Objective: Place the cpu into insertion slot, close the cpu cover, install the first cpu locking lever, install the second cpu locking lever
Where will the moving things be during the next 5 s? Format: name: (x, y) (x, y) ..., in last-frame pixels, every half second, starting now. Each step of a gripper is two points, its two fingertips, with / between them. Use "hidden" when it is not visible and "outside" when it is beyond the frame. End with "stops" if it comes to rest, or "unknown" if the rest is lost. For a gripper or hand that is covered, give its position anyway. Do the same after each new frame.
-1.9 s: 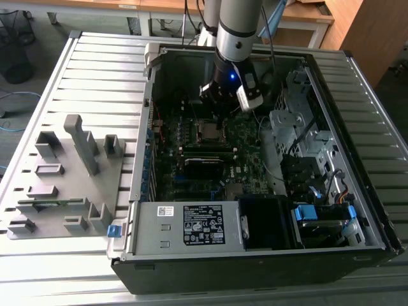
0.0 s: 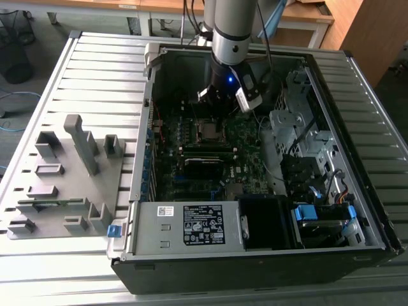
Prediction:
black robot gripper: (216, 133)/(219, 131) (214, 133)/(217, 132) (211, 134)/(214, 132) (209, 134)/(212, 133) (207, 134)/(210, 133) stops

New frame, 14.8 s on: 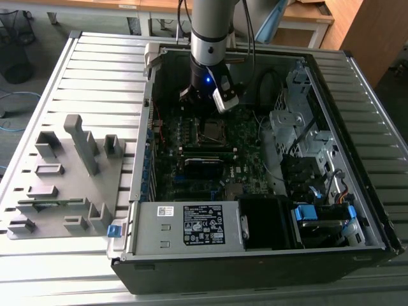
black robot gripper: (200, 133)/(203, 131) (200, 130)/(203, 129) (201, 129)/(204, 128) (203, 129)/(206, 128) (205, 129)/(208, 128) (207, 128)/(210, 127) (207, 128)/(210, 126) (208, 127)/(211, 126) (209, 126)/(212, 125) (211, 126)/(214, 125) (213, 126)/(216, 125)

